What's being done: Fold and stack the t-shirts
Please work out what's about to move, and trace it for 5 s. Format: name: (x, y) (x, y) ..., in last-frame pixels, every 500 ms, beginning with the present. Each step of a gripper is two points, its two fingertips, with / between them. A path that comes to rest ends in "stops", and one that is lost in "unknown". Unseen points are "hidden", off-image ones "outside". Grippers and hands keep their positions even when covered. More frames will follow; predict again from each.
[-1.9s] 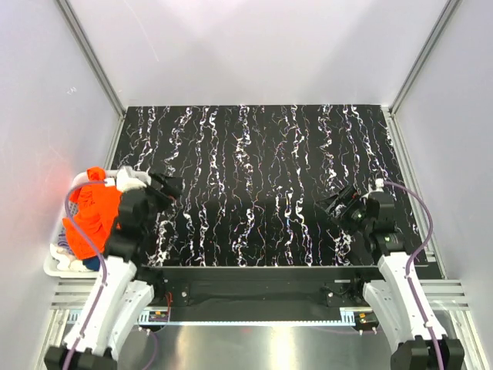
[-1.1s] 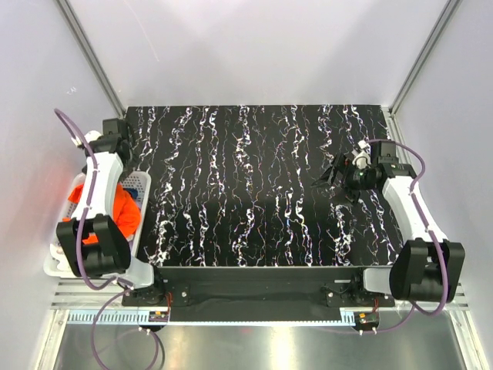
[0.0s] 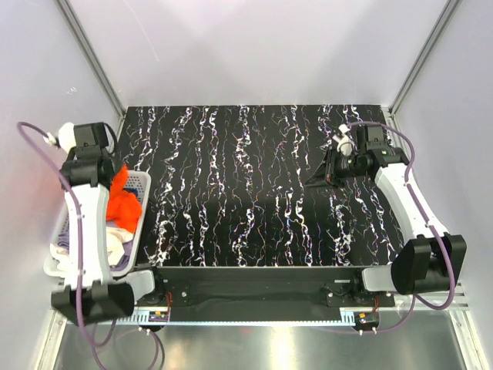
orange t-shirt: (112, 199) (200, 171) (258, 205) (259, 205) (259, 205) (259, 205) (259, 205) (253, 195) (267, 167) (232, 163) (213, 144)
robot's left gripper: (109, 171)/(109, 170) (204, 124)/(204, 124) (223, 151)/(242, 144) (199, 209)/(215, 201) (212, 168)/(228, 166) (225, 171)/(242, 172) (234, 173)/(240, 173) (229, 160)/(229, 160) (226, 134)/(226, 134) (186, 99)/(186, 99) (149, 40)/(149, 40)
robot's right gripper: (306, 184)/(308, 185) (315, 166)/(320, 167) (302, 181)/(318, 191) (295, 182)/(306, 186) (296, 158)/(307, 160) (295, 174)/(307, 175) (282, 179)/(288, 180) (278, 173)/(278, 173) (316, 120)/(316, 120) (308, 126)/(308, 126) (240, 165)/(240, 165)

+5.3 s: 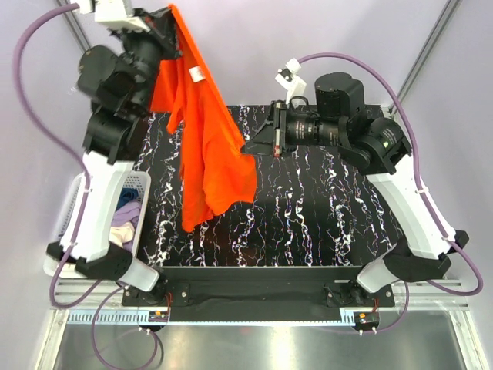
orange t-shirt: (206, 127) (247, 152) (288, 177) (288, 178) (288, 178) (285, 178) (280, 181) (274, 185) stops
robot's left gripper: (169, 8)/(169, 8) (281, 95)/(281, 95) (225, 112)/(248, 108) (203, 183)/(227, 180) (210, 204)/(230, 200) (220, 201)/(224, 200) (215, 178)/(215, 178) (196, 149)/(214, 144) (188, 196)/(202, 191) (187, 197)/(196, 192) (195, 192)/(200, 189)
robot's right gripper: (243, 150)/(243, 150) (334, 152)/(334, 152) (354, 161)/(354, 161) (339, 159)/(354, 167) (297, 195)/(309, 197) (287, 208)/(298, 208) (292, 220)/(292, 220) (272, 172)/(290, 173) (311, 186)/(327, 196) (320, 192)/(335, 201) (320, 194)/(334, 202)

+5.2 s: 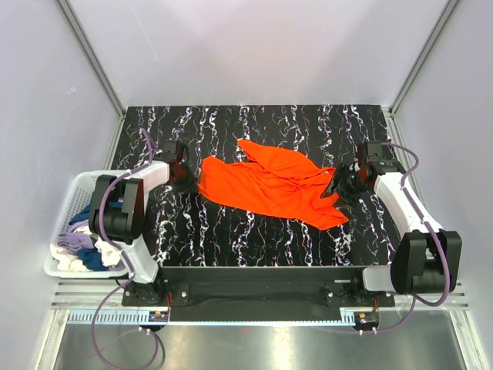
orange t-shirt: (273, 184) (268, 186) (268, 187) (268, 187) (268, 187) (266, 177) (265, 158) (261, 127) (294, 98) (271, 120) (273, 66)
robot's left gripper: (197, 190)/(197, 190) (179, 189)/(179, 189) (178, 200)/(178, 200) (178, 201)/(178, 201) (178, 200)/(178, 200) (177, 198)/(177, 198) (168, 153)/(168, 153) (147, 88)/(147, 88) (105, 46)/(105, 46) (145, 26)/(145, 26) (137, 31)/(137, 31)
robot's right gripper: (321, 196)/(334, 204) (324, 205)/(335, 211) (326, 218)/(337, 225) (331, 223)/(338, 227) (333, 220)/(340, 223) (337, 207)/(337, 207) (354, 125)/(354, 125) (369, 72)/(369, 72) outside outside outside

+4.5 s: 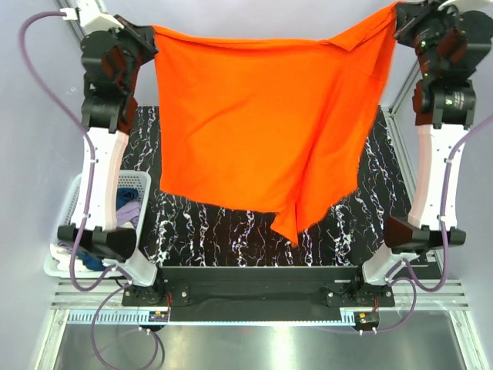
orange t-shirt: (270, 122) (273, 62) (293, 136) (277, 190) (269, 189) (269, 177) (268, 177) (268, 182) stops
robot's left gripper: (147, 26)/(147, 26) (134, 32)/(134, 32) (74, 69)/(74, 69) (142, 90)/(142, 90) (188, 133)/(188, 133) (188, 112)/(188, 112) (188, 129)/(188, 129) (185, 143)/(185, 143) (187, 156)/(187, 156) (188, 161)/(188, 161) (187, 163)/(187, 163)
robot's right gripper: (402, 1)/(402, 1) outside outside (398, 59)/(398, 59) (342, 113)/(342, 113) (336, 98)/(336, 98) (334, 124)/(334, 124) (335, 148)/(335, 148) (335, 165)/(335, 165) (336, 166)/(336, 166) (335, 170)/(335, 170)

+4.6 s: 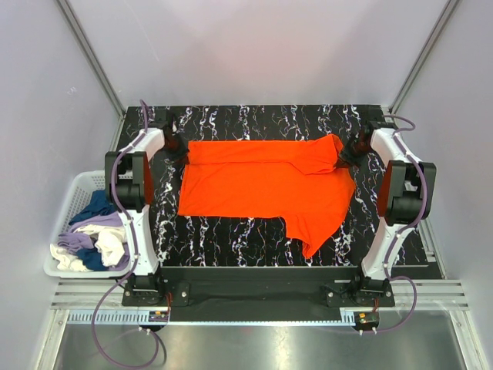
robot's left gripper: (188, 162)/(188, 162) (187, 163)/(187, 163) (179, 159)/(191, 152) (193, 136)/(198, 132) (199, 146)/(203, 143) (199, 150)/(202, 147) (197, 151)/(203, 144) (203, 149)/(211, 143) (208, 172)/(216, 168) (207, 171)/(215, 167) (200, 168)/(208, 163)
robot's right gripper: (336, 166)/(336, 166) (336, 172)/(336, 172) (333, 149)/(348, 160) (332, 128)/(339, 141) (331, 137)/(334, 145) (341, 143)/(341, 143) (343, 139)/(349, 146) (329, 143)/(339, 148) (293, 167)/(303, 169) (300, 167)/(302, 168) (300, 168)/(300, 168)

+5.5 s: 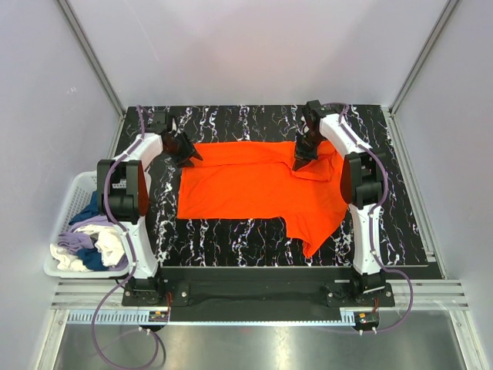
robot's left gripper: (194, 165)/(201, 159) (193, 163)/(201, 158) (197, 155)/(204, 149) (200, 148)/(206, 141) (200, 150)/(205, 142) (199, 149)/(204, 142) (198, 150)/(207, 140) (246, 150)/(252, 146) (280, 157)/(286, 154) (281, 162)/(289, 159) (285, 171)/(294, 167)
robot's right gripper: (294, 170)/(294, 170) (294, 167)/(302, 171) (345, 129)/(350, 138) (335, 132)/(339, 141) (336, 137)/(336, 138) (339, 137)/(339, 137) (347, 130)/(351, 137) (321, 153)/(322, 154) (319, 168)/(325, 173) (326, 173)/(333, 178) (326, 171)/(332, 174)

